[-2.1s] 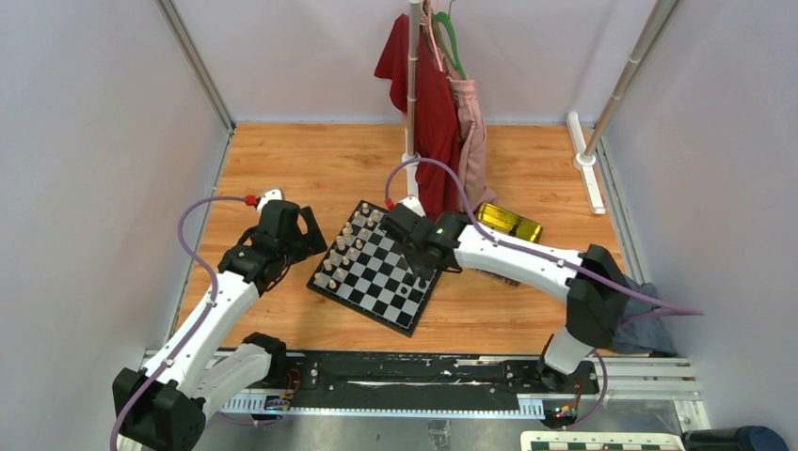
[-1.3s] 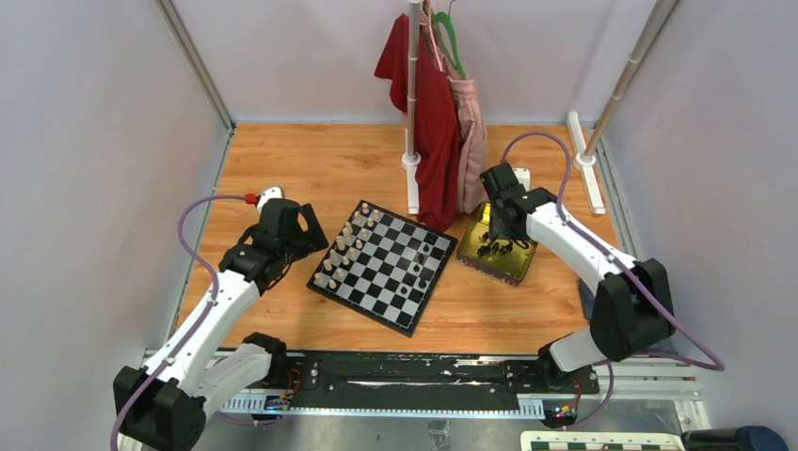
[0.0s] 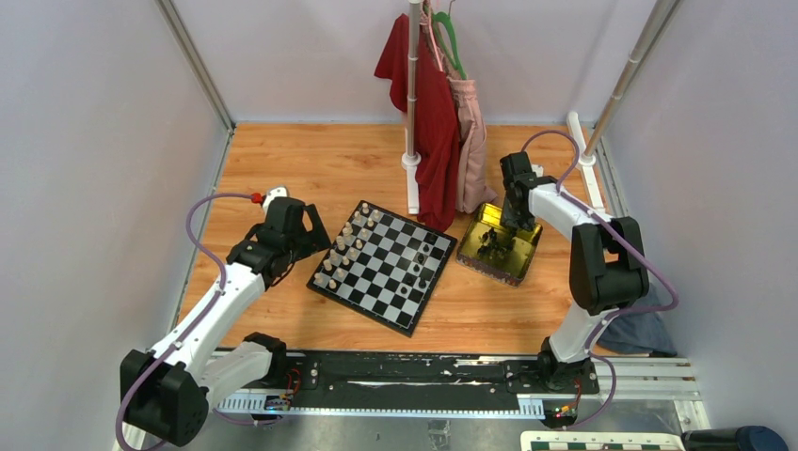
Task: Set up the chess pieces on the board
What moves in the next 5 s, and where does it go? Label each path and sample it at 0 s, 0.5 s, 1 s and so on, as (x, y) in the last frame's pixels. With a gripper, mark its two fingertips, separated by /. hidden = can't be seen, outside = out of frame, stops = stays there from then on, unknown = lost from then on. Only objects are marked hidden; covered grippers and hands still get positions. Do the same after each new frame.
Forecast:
black chess piece: (509, 235) (509, 235) (515, 222) hidden hidden hidden hidden hidden hidden (427, 270) (426, 272)
robot's right gripper: (510, 227)/(520, 229) (515, 227)/(515, 227) (518, 216)/(518, 216) (495, 232)/(495, 232) (459, 259)/(459, 259) (445, 257)/(445, 257) (440, 259)/(440, 259) (438, 261)/(438, 261) (435, 263)/(435, 263) (430, 262)/(430, 262) (429, 266)/(429, 266)

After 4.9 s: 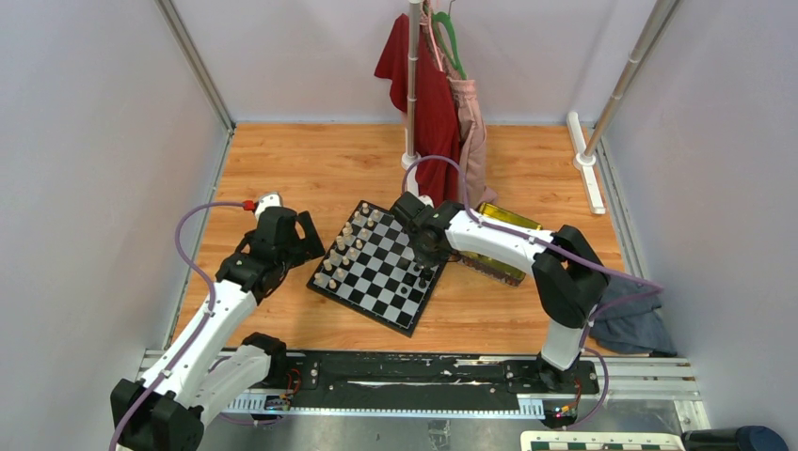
robot's right gripper: (429, 266)/(429, 266) (428, 267)/(428, 267) (428, 266)/(428, 266) (426, 266)/(428, 266) (425, 267)/(428, 266) (424, 268)/(428, 267) (425, 269)/(428, 268) (427, 276)/(434, 273) (428, 271)/(435, 268) (451, 246)/(466, 243) (499, 251)/(515, 253)

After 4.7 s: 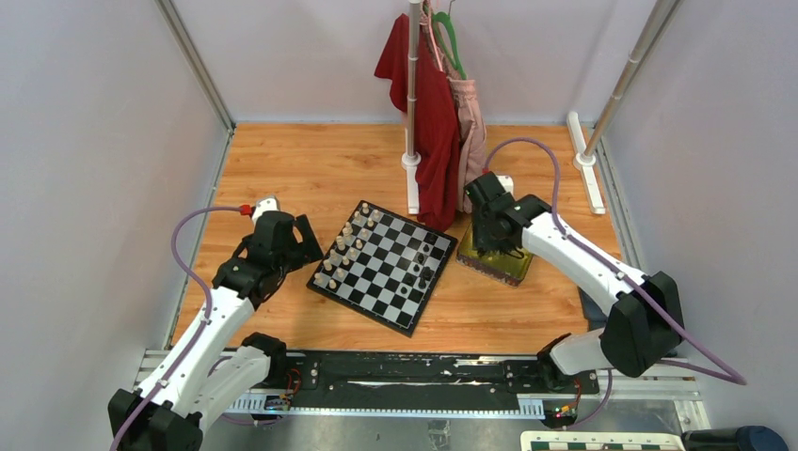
black chess piece: hidden hidden (507, 248) (507, 248) (507, 248) (509, 247) (510, 242) (511, 235) hidden hidden (431, 262)
robot's right gripper: (481, 246)/(498, 246) (502, 246)/(518, 249) (504, 245)/(518, 248) (507, 243)/(518, 246) (509, 243)/(515, 244) (512, 243)/(514, 243) (515, 234)/(516, 234) (489, 235)/(491, 236) (445, 249)/(447, 249) (434, 257)/(435, 257) (431, 259)/(432, 258)

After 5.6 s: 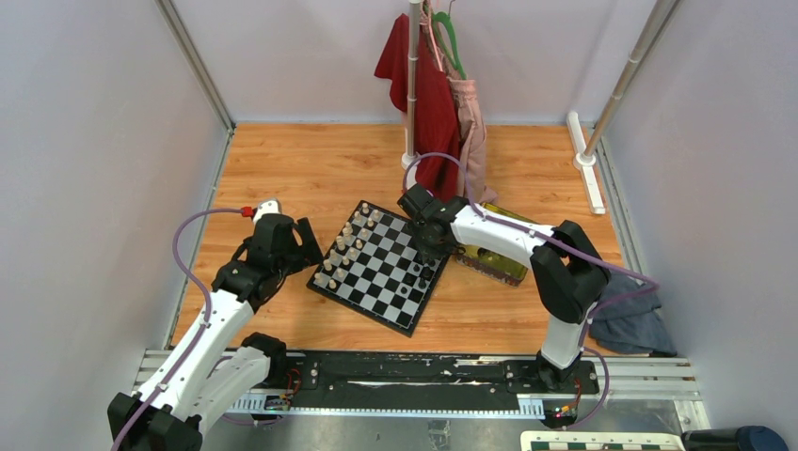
robot's right gripper: (427, 260)/(435, 257) (432, 242)/(440, 238) (493, 241)/(503, 241) (499, 243)/(509, 243) (497, 244)/(506, 245) (496, 241)/(505, 241) stops

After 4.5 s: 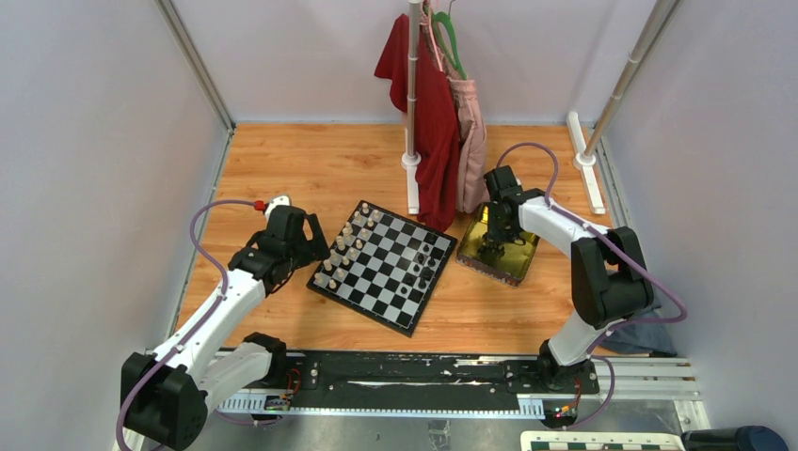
black chess piece: (495, 247) (496, 242) hidden hidden hidden hidden (443, 242) stops
red shirt: (426, 115) (426, 115) (425, 115) (421, 114) (413, 113) stops
pink trousers: (469, 145) (469, 145) (465, 144) (456, 141) (444, 135) stops
robot's right gripper: (497, 243)/(498, 243) (500, 241)/(500, 241) (498, 228)/(498, 228) (467, 226)/(467, 226) (450, 231)/(450, 231) (447, 239)/(447, 239) (443, 239)/(443, 239) (441, 239)/(442, 239) (439, 240)/(445, 238) (440, 239)/(445, 237) (443, 235)/(449, 233)

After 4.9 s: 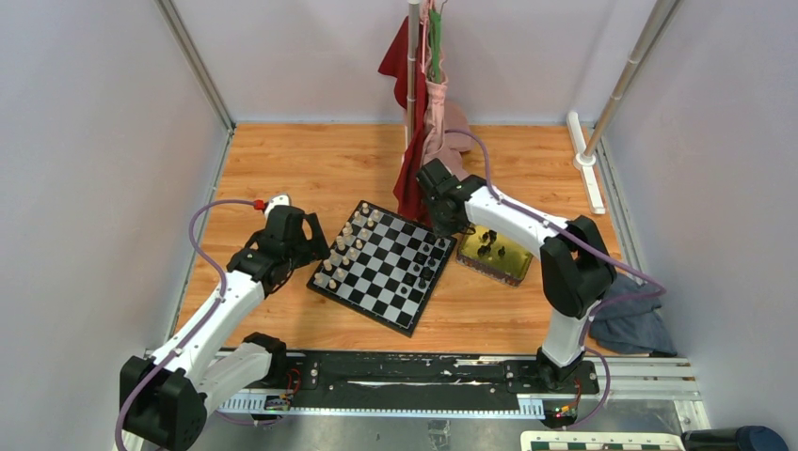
pink trousers: (444, 136) (450, 141) (455, 146) stops
robot's right gripper: (441, 235)/(447, 234) (453, 231)/(459, 229) (479, 233)/(489, 232) (491, 236)/(501, 236) (491, 235)/(501, 236) (491, 234)/(500, 234) (495, 233)/(496, 233) (497, 225)/(498, 225) (484, 235)/(485, 235) (439, 286)/(440, 285) (414, 308)/(415, 307)

